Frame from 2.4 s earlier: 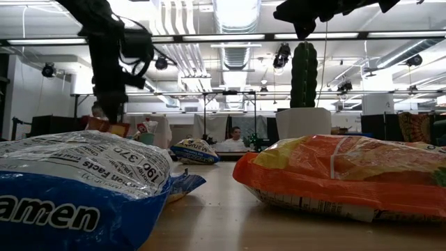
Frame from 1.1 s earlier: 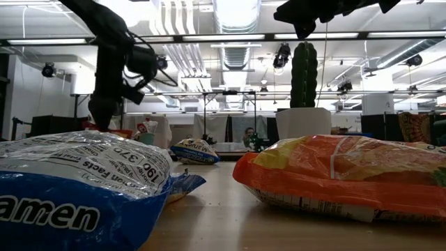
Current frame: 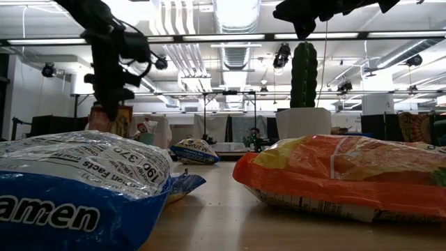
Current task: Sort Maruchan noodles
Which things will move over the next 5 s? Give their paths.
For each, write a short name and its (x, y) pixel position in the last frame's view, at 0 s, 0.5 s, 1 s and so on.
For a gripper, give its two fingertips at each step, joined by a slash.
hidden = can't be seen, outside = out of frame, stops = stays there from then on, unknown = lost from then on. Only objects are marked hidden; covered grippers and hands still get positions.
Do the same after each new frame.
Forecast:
red ramen packet: (111, 125) (109, 120) (109, 123) (108, 125) (108, 125) (104, 128) (91, 131) (87, 131) stops
robot's left gripper: (110, 118)/(110, 118) (108, 113)/(108, 113) (109, 118)/(110, 118) (105, 121)/(108, 122) (104, 121)/(107, 122) (100, 114)/(102, 115) (83, 120)/(85, 121) (88, 110)/(90, 112) (139, 88)/(139, 88) (150, 51)/(150, 50) (150, 56)/(149, 55)
robot's right gripper: (275, 11)/(273, 14) (275, 12)/(273, 15) (276, 13)/(274, 17) (277, 16)/(275, 19) (277, 16)/(275, 19) (277, 16)/(275, 19) (277, 16)/(275, 19) (277, 16)/(275, 19) (268, 31)/(267, 35) (230, 69)/(231, 71) (202, 93)/(204, 95)

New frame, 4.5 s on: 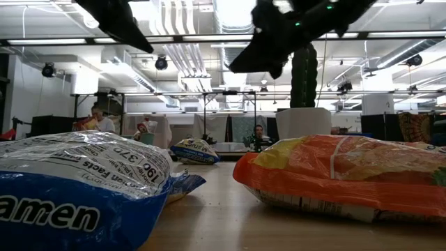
blue and white ramen packet: (194, 152) (194, 152) (195, 152) (196, 152) (199, 153) (203, 148) (204, 119) (205, 89) (208, 67) (210, 47) (211, 45)
robot's left gripper: (150, 51)/(150, 50) (150, 56)/(149, 55) (151, 55)/(151, 55) (151, 62)/(151, 62) (151, 69)/(150, 69) (152, 68)/(152, 68) (152, 67)/(153, 67) (155, 65)/(156, 65) (164, 55)/(164, 53) (178, 32)/(177, 16) (191, 26)/outside
robot's right gripper: (230, 69)/(231, 71) (202, 93)/(204, 95) (192, 123)/(200, 120) (188, 140)/(199, 136) (197, 160)/(207, 153) (202, 156)/(204, 155) (204, 128)/(204, 128) (209, 80)/(209, 80) (212, 58)/(212, 58) (219, 32)/(218, 33) (222, 23)/(221, 24)

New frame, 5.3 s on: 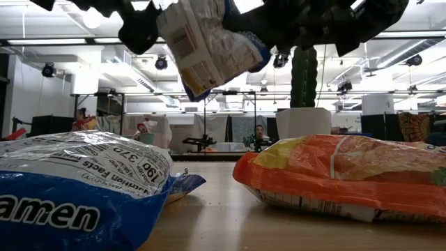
blue and white ramen packet: (211, 46) (212, 46) (216, 50) (217, 33) hidden (39, 6) hidden hidden hidden hidden hidden
robot's left gripper: (179, 21)/outside (195, 36)/outside (197, 36)/(194, 23) (192, 12)/(191, 8) outside outside outside outside outside outside outside
robot's right gripper: (223, 26)/(223, 27) (222, 20)/(222, 21) (223, 30)/(222, 32) (232, 6)/(226, 23) outside/(261, 5) (254, 23)/(255, 30) (252, 31)/(253, 37) (252, 31)/(253, 36) (252, 31)/(253, 36) outside (270, 25)/(270, 26)

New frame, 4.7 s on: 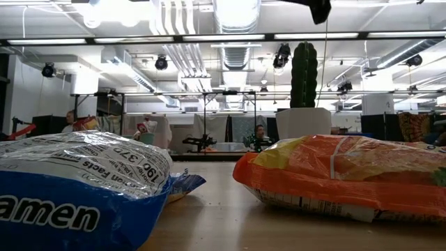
red roast beef ramen packet: hidden hidden hidden hidden hidden hidden hidden hidden (268, 153) (259, 155) (256, 155)
robot's left gripper: outside outside outside (63, 36)/(63, 36) (149, 1)/(149, 1) (149, 22)/(149, 22) (153, 26)/(153, 26) (156, 36)/(156, 36) (156, 32)/(156, 32) (158, 27)/(158, 27) (158, 27)/(158, 27)
robot's right gripper: outside (266, 35)/(266, 35) (266, 36)/(266, 36) (270, 42)/(270, 42) (301, 94)/(301, 95) (328, 107)/(328, 107) (321, 120)/(336, 125) (307, 144)/(327, 147) (269, 141)/(287, 150) (251, 138)/(262, 147) (247, 127)/(258, 137)

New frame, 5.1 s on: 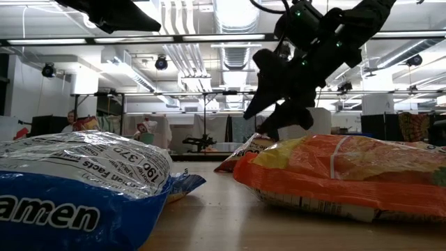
red roast beef ramen packet: (256, 155) (256, 155) (256, 155) (256, 155) (256, 155) (256, 155) (252, 152) (243, 127) (219, 77) (192, 73) (164, 96)
robot's left gripper: (158, 27)/(158, 27) (158, 27)/(158, 27) (159, 25)/(159, 25) (159, 25)/(159, 25) (159, 26)/(159, 26) (161, 17)/(161, 17) (161, 15)/(161, 15) (150, 15)/(150, 15) outside (115, 16)/(115, 16) (110, 14)/(110, 14)
robot's right gripper: (246, 120)/(257, 132) (269, 132)/(281, 144) (286, 120)/(296, 133) (288, 128)/(296, 142) (283, 130)/(292, 143) (268, 138)/(277, 149) (258, 164)/(263, 169) (252, 121)/(252, 121) (213, 62)/(213, 62) (187, 64)/(188, 64) (162, 88)/(163, 88)

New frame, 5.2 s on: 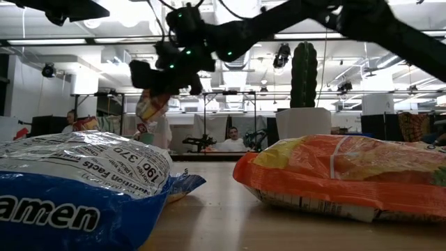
red roast beef ramen packet: (153, 105) (143, 105) (149, 105) (170, 60) (206, 45) (214, 54) (222, 63) (222, 63) (222, 63) (221, 68) (220, 75)
robot's left gripper: (109, 14)/(109, 14) (109, 14)/(109, 14) (109, 16)/(109, 16) outside outside outside (192, 36)/(190, 21) (203, 57)/(202, 44) (209, 58)/(208, 49) stops
robot's right gripper: (151, 92)/(152, 92) (143, 92)/(143, 92) (145, 97)/(145, 97) (162, 48)/(162, 48) (200, 33)/(200, 33) (208, 39)/(208, 39) (213, 50)/(213, 50) stops

